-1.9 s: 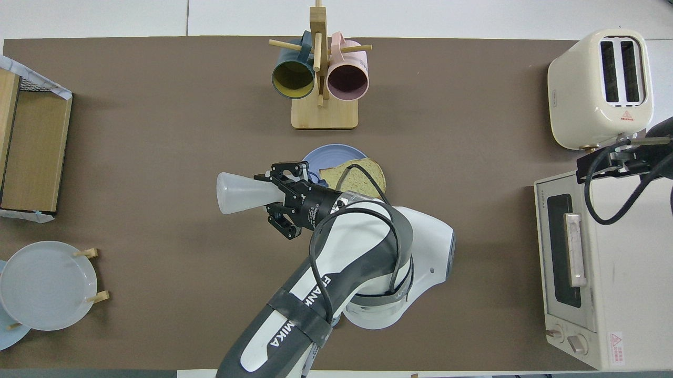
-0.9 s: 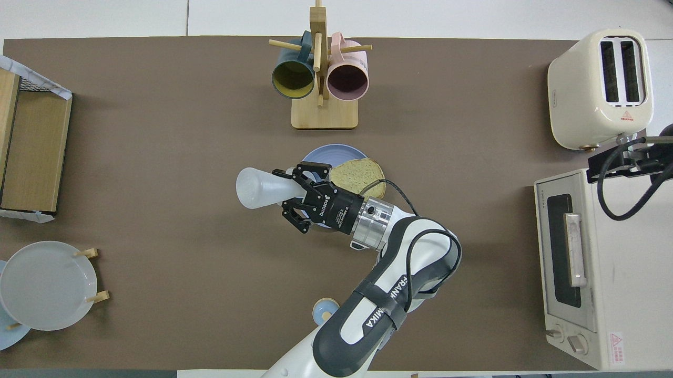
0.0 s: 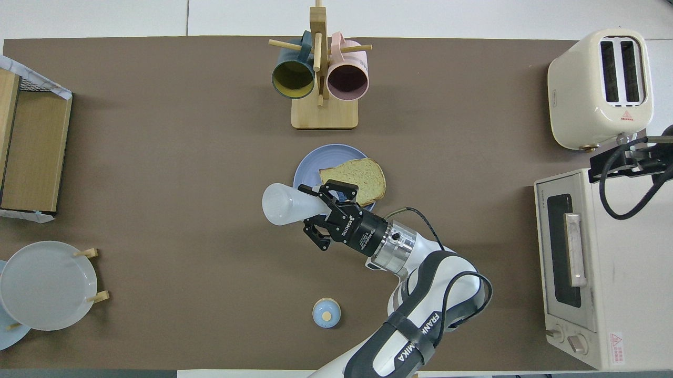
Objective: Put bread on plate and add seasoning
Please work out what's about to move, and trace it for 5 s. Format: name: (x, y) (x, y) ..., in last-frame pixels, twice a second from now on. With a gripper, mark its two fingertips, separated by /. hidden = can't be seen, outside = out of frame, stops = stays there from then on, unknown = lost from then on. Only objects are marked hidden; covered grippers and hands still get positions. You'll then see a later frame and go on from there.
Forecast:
white seasoning bottle with blue cap: (297, 203) (262, 163) (253, 155) (303, 196) (269, 167) (247, 148) (279, 171) (285, 179) (269, 169) (250, 163) (217, 158)
robot's left gripper: (284, 196)/(291, 179) (252, 163)/(256, 146) (247, 158)/(252, 140) (297, 198)/(304, 181) (273, 180)/(278, 162) (233, 146)/(236, 128) (276, 172)/(282, 155) (283, 183)/(289, 166) (255, 170)/(257, 153) (240, 167)/(239, 149) (205, 164)/(199, 144)

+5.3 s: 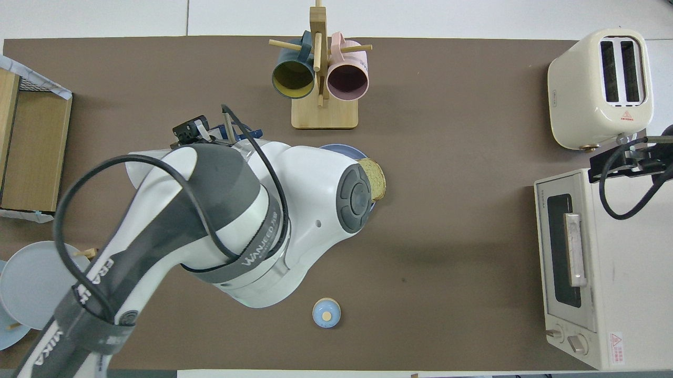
white seasoning bottle with blue cap: (191, 153) hidden (151, 107) (134, 105) (137, 106) (146, 109) (175, 121) (203, 132) (212, 133) stops
robot's left gripper: (185, 165)/(175, 144) (163, 148)/(146, 129) (156, 123)/(136, 107) (150, 111)/(130, 100) (158, 110)/(138, 103) (172, 111)/(152, 107) (208, 125)/(191, 122) (217, 131)/(201, 127) (229, 128)/(213, 125) (228, 129)/(215, 125) (231, 132)/(207, 126)

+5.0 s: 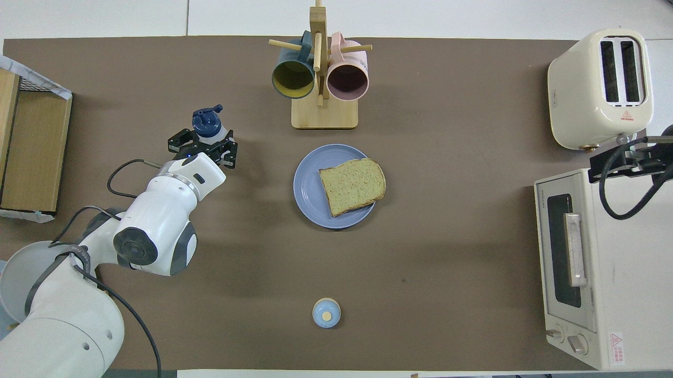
robot's left gripper: (230, 132)/(207, 126) (234, 142)/(197, 132) (224, 150)/(186, 141) (219, 168)/(180, 159) (253, 185)/(215, 172) (271, 176)/(232, 164) (259, 158)/(215, 147) (215, 142)/(166, 135) (136, 146)/(83, 139) (71, 167)/(13, 163) (65, 174)/(7, 172)

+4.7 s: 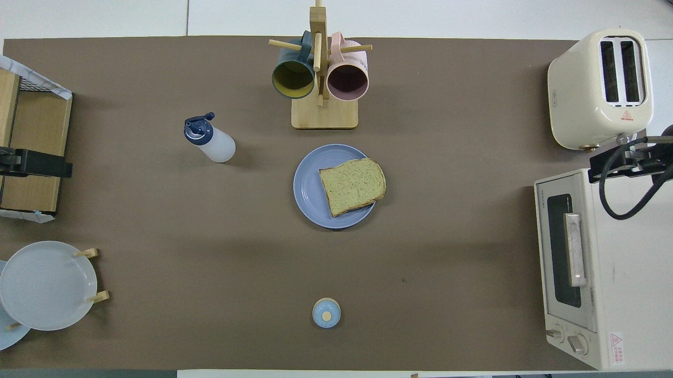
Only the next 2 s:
robot's left gripper: (62, 172)/(3, 169) (59, 174)/(1, 172) (46, 169)/outside (50, 176)/outside (54, 187)/outside

